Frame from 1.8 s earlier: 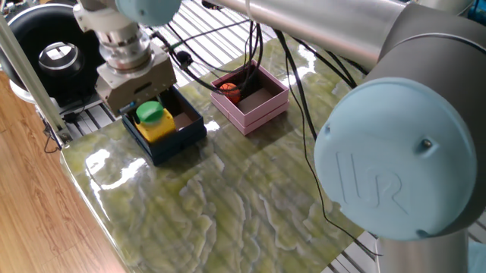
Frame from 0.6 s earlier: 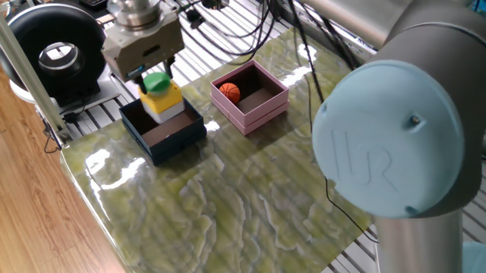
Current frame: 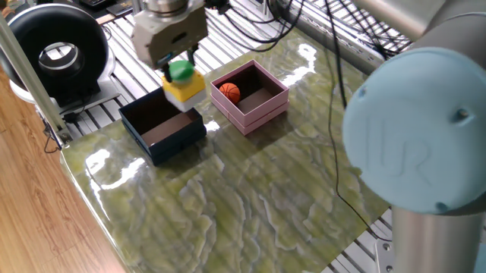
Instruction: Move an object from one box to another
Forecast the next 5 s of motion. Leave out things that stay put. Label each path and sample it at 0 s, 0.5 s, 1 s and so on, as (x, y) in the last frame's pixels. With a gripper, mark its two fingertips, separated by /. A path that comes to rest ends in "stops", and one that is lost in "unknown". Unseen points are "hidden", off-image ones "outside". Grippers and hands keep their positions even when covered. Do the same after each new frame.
yellow switch box with green button: (184, 86) (206, 77) (224, 72) (240, 72) (252, 74) (253, 75) (252, 78) (252, 78) (253, 80) stops
two-finger gripper: (170, 82)/(193, 67) (194, 74)/(214, 60) (214, 68)/(233, 55) (231, 70)/(249, 55) (243, 73)/(260, 58) (244, 75)/(261, 60) (243, 78)/(259, 62) (244, 78)/(260, 63) (246, 80)/(262, 64) (249, 82)/(263, 65) (251, 83)/(264, 66)

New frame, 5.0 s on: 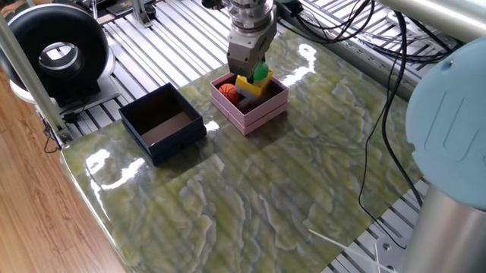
yellow switch box with green button: (254, 83) (256, 85) (257, 88) (255, 93) stops
two-finger gripper: (251, 83)/(264, 66) (253, 85)/(265, 68) (253, 87)/(266, 70) (250, 88)/(262, 71) (249, 88)/(260, 71) (231, 82)/(243, 65) (204, 96)/(220, 75) (178, 109)/(194, 92) (159, 122)/(175, 106) (156, 129)/(171, 114) (153, 136)/(168, 123)

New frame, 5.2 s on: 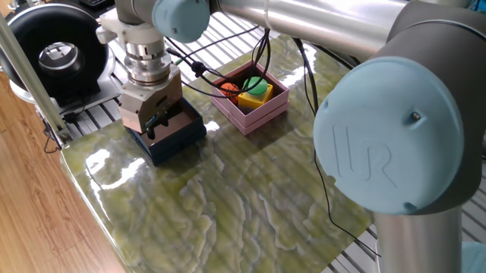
two-finger gripper: (152, 139)/(166, 126) (152, 141)/(166, 129) (152, 144)/(166, 133) (154, 147)/(167, 135) (157, 150)/(169, 138) (157, 151)/(170, 140) (156, 152)/(168, 140) stops

